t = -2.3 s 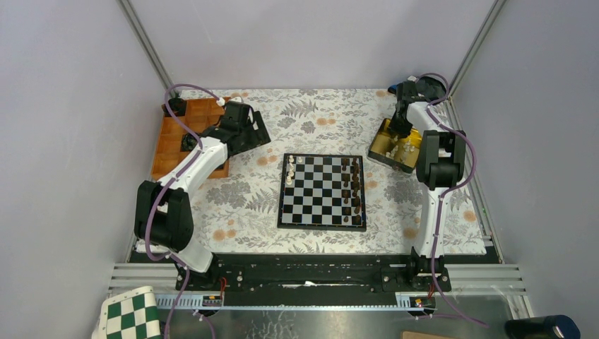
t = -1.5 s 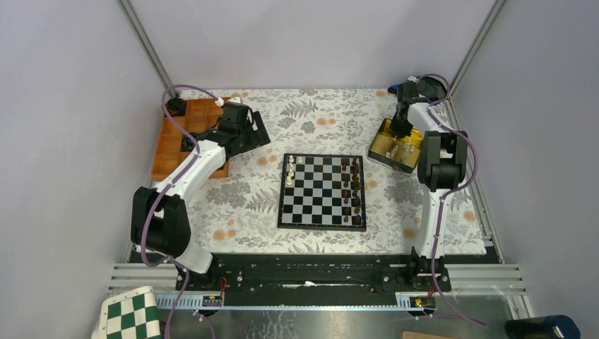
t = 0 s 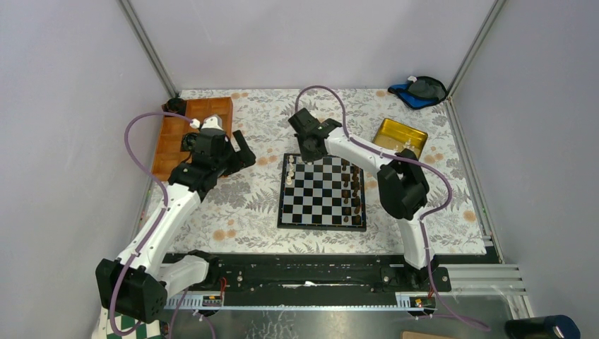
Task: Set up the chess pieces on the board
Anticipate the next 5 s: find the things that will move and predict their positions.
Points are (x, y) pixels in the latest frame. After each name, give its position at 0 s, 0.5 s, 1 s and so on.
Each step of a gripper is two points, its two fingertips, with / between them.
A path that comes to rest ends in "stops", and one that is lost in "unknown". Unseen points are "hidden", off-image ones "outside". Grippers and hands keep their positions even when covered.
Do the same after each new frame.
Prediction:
right gripper: (307, 161)/(312, 160) (301, 163)/(306, 162) (298, 164)/(302, 163) (295, 166)/(300, 165) (296, 168)/(301, 167) (297, 168)/(302, 167) (297, 168)/(302, 167) (305, 166)/(311, 165) (314, 163)/(320, 163) (323, 161)/(329, 161) (332, 159)/(338, 159)

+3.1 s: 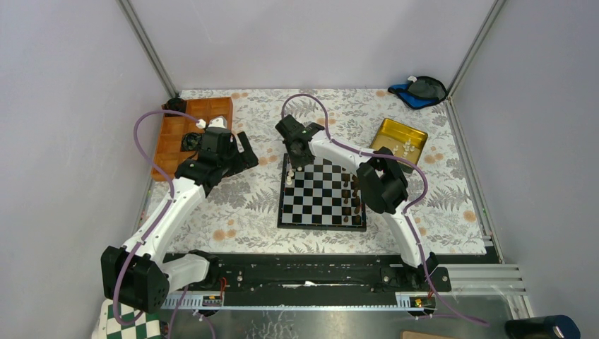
left gripper: (241, 133)/(257, 163) (243, 133)/(258, 163) (244, 133)/(259, 163) (245, 132)/(260, 162) (246, 132)/(261, 162) (248, 132)/(262, 162) (249, 132)/(263, 162) (250, 132)/(264, 162) stops
right gripper: (297, 168)/(302, 167) (306, 165)/(312, 165) (315, 163)/(321, 163) (324, 161)/(330, 161) (333, 159)/(339, 159) (342, 156)/(348, 157) (351, 154)/(357, 156) (360, 152)/(367, 154) (369, 150)/(376, 152) (378, 147)/(385, 150) (387, 145)/(394, 148)

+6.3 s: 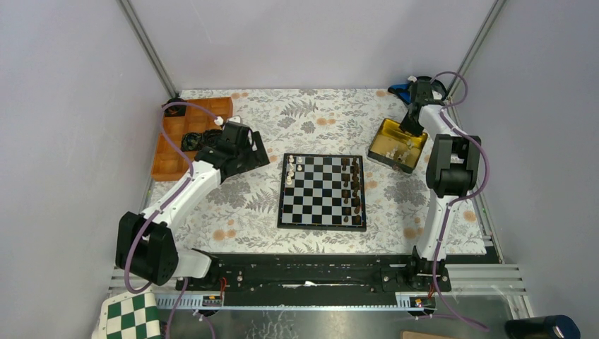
left gripper: (256, 132)/(269, 162) (256, 131)/(269, 161) (256, 131)/(269, 161) (257, 131)/(269, 161) (257, 132)/(269, 162) (257, 132)/(269, 162) (252, 133)/(266, 163) (248, 134)/(263, 165) (245, 136)/(261, 166) stops
right gripper: (402, 133)/(411, 137) (402, 135)/(411, 139) (404, 137)/(412, 140) (406, 139)/(413, 141) (407, 141)/(413, 143) (403, 142)/(409, 143) (380, 138)/(386, 139) (358, 135)/(363, 135) (330, 151)/(336, 151) (305, 172)/(311, 171) (299, 173)/(305, 172)

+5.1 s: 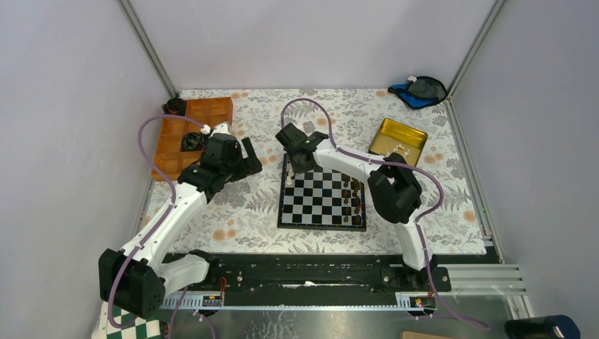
right gripper: (299, 173)/(304, 172) (296, 173)/(301, 173) (296, 175)/(301, 174) (296, 175)/(301, 174) (296, 176)/(302, 175) (295, 176)/(303, 175) (295, 177)/(304, 175) (297, 168)/(307, 167) (325, 150)/(335, 150) (384, 133)/(394, 136) (397, 135)/(406, 138)

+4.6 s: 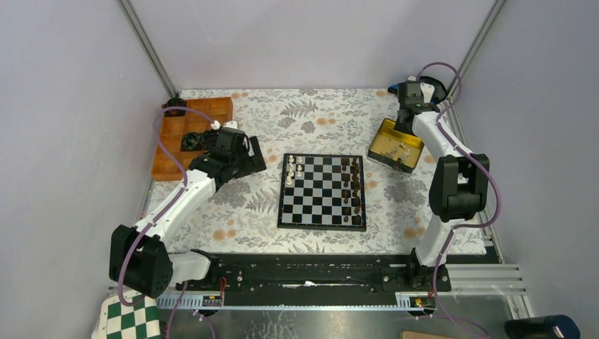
left gripper: (254, 137)/(265, 169) (255, 136)/(267, 167) (257, 136)/(269, 166) (258, 135)/(270, 165) (259, 135)/(271, 165) (260, 135)/(271, 165) (259, 131)/(271, 161) (260, 117)/(277, 146) (265, 109)/(290, 140) (267, 113)/(296, 142) (268, 118)/(298, 145)
right gripper: (396, 130)/(405, 133) (398, 136)/(406, 139) (399, 142)/(407, 145) (397, 148)/(404, 151) (395, 156)/(400, 157) (395, 157)/(399, 158) (400, 142)/(404, 143) (375, 130)/(379, 132) (326, 147)/(329, 150) (307, 157)/(310, 159) (294, 162)/(297, 164)

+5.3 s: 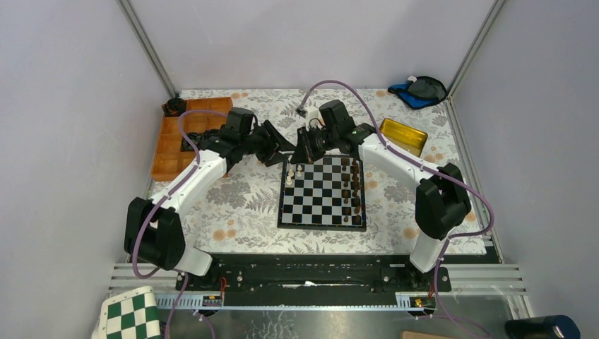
left gripper: (268, 122)/(296, 148) (269, 125)/(295, 152) (281, 141)/(294, 154) (288, 149)/(293, 155) (290, 152)/(293, 157) (291, 153)/(293, 157) (287, 139)/(286, 145) (287, 132)/(286, 138) stops
right gripper: (291, 161)/(295, 163) (291, 161)/(295, 163) (291, 161)/(295, 163) (291, 161)/(295, 163) (290, 160)/(296, 162) (290, 159)/(297, 162) (293, 147)/(301, 154) (288, 139)/(296, 145) (285, 136)/(292, 141) (284, 135)/(288, 138) (284, 134)/(287, 137)

